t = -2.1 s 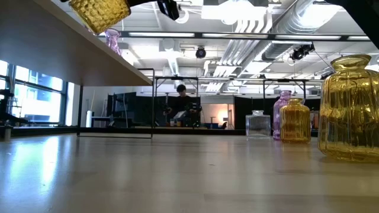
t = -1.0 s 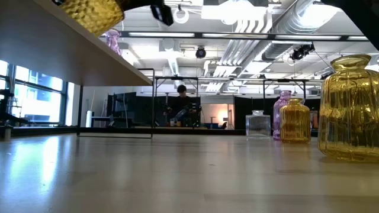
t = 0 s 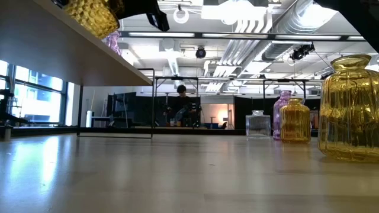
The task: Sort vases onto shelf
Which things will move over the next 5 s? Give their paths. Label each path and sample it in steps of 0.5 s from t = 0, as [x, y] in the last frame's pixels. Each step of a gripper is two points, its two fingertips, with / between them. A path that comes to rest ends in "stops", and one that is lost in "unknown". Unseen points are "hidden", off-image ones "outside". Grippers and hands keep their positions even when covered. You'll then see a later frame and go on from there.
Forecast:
dimpled amber glass vase: [92, 14] [95, 16] [98, 17] [101, 19] [100, 19] [99, 18] stops
robot's left gripper: [66, 0]/outside [69, 5]/[67, 0] [75, 16]/[73, 12] [77, 18]/[75, 14] [75, 11]/[72, 7] [75, 5]/[73, 1] outside outside outside stops
robot's right gripper: [109, 12]/[110, 14] [108, 9]/[109, 11] [107, 6]/[108, 9] outside/[103, 1] outside/[104, 1] outside/[104, 1] outside/[105, 3] outside [132, 16]/[133, 17] [150, 8]/[150, 8] [141, 25]/[141, 25]

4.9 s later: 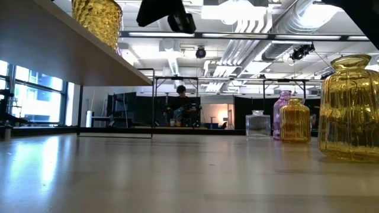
dimpled amber glass vase: [97, 20] [96, 20] [93, 20] [78, 21] [70, 22] [61, 22] [56, 23] [52, 24] stops
robot's right gripper: [142, 25]/[142, 25] [127, 17]/[127, 17] [121, 18]/[121, 18] [105, 24]/[105, 24] [91, 14]/[91, 14] [69, 6]/[69, 6] [78, 15]/[78, 15] [68, 2]/[68, 2] [76, 13]/[76, 13] [115, 4]/[115, 4] outside

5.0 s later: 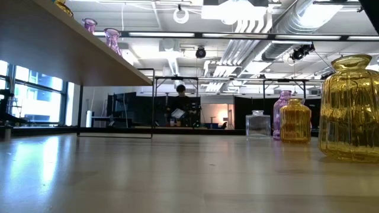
robot's left gripper: outside outside [89, 5]/[85, 2] [74, 3]/outside [59, 0]/outside outside outside [100, 16]/[97, 13] [89, 21]/[86, 18] [86, 22]/[83, 19] [80, 23]/[77, 20]

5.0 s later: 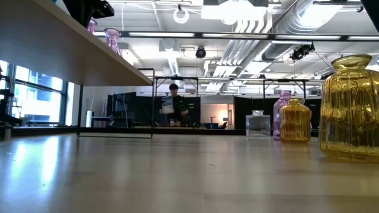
robot's left gripper: [80, 23]/[77, 20] [80, 23]/[77, 20] [80, 23]/[77, 20] [78, 19]/[75, 16] [97, 17]/[94, 15] [100, 28]/[97, 26] [95, 28]/[92, 25] [82, 33]/[79, 30] outside outside outside
robot's right gripper: outside outside outside outside outside outside outside outside outside [210, 27]/[210, 27] [220, 35]/[220, 35]

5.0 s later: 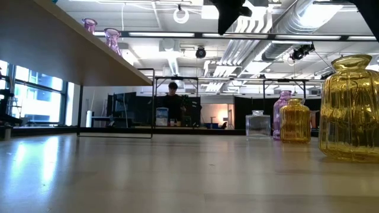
robot's left gripper: outside outside outside outside outside [326, 13]/[330, 7] [332, 26]/[340, 16] [337, 42]/[345, 33] [340, 56]/[350, 48] [342, 59]/[352, 51] [341, 61]/[351, 53]
robot's right gripper: [220, 35]/[220, 35] outside outside outside outside stops

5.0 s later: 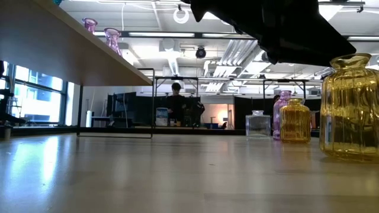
large ribbed amber glass vase: [352, 109] [354, 108] [355, 107] [357, 106] [361, 106] [375, 123] [378, 136] stops
robot's left gripper: [341, 61]/[351, 53] [340, 63]/[348, 55] [346, 59]/[349, 55] [345, 59]/[347, 57] [347, 60]/[352, 54] [342, 70]/[346, 66] [336, 62]/[337, 62] outside outside outside outside
robot's right gripper: outside outside outside outside outside outside outside outside outside [310, 13]/[330, 49] outside

